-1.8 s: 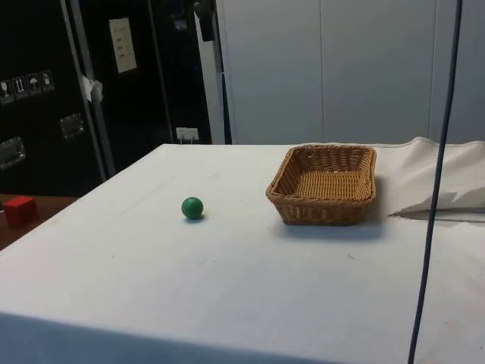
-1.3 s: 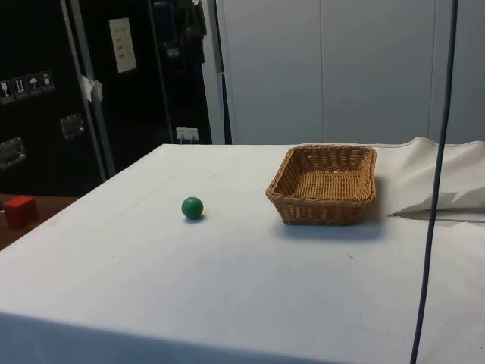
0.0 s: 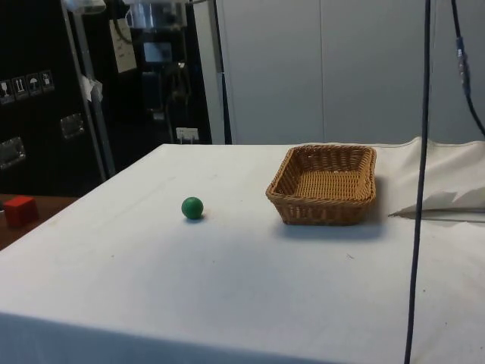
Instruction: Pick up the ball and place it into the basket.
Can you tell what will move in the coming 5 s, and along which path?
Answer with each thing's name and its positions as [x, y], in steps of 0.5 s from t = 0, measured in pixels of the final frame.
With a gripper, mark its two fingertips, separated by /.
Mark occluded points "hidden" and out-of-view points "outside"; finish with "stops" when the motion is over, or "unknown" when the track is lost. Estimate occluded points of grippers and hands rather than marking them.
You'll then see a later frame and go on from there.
green ball: [192, 208] [192, 208] [192, 208] [192, 208] [192, 208] [192, 208] [193, 201] [195, 182] [198, 163] [209, 147] [228, 131]
black robot gripper: [161, 134]/[180, 121] [168, 158]/[186, 144] [177, 180]/[193, 165] [179, 201]/[196, 186] [183, 212]/[199, 196] [186, 213]/[197, 201] [189, 207]/[197, 197] [190, 188]/[199, 178] [193, 168]/[203, 159] [203, 151]/[214, 143] [222, 135]/[233, 127]

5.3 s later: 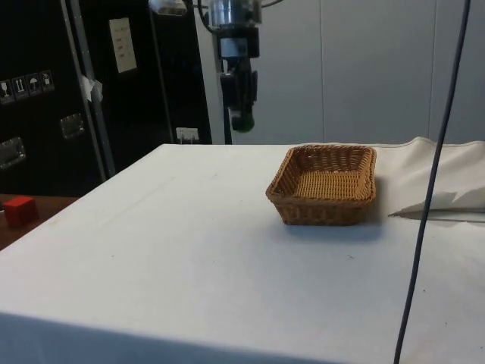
green ball: [242, 122] [269, 119] [289, 120] [303, 130] [313, 143] [319, 157] [322, 166] [324, 174] [321, 182] [311, 181] [301, 181]
black robot gripper: [237, 126]/[247, 118] [264, 122]/[273, 115] [286, 123]/[293, 116] [300, 134]/[306, 126] [309, 148]/[316, 139] [316, 162]/[323, 152] [318, 171]/[326, 161] [320, 180]/[328, 170] [317, 182]/[328, 169] [314, 178]/[328, 163] [305, 164]/[317, 151]

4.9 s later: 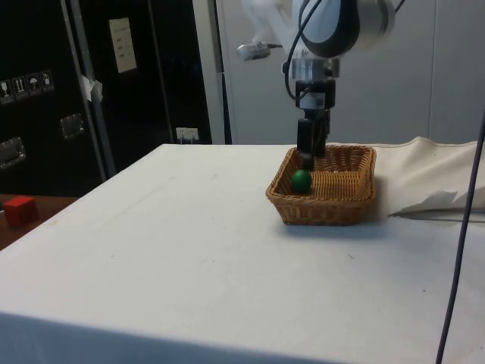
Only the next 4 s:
black robot gripper: [308, 167]/[320, 154] [296, 151]/[307, 139] [286, 130]/[295, 122] [274, 111]/[283, 105] [257, 108]/[265, 100] [240, 111]/[248, 101] [225, 119]/[234, 106] [219, 130]/[229, 116] [218, 135]/[230, 120]

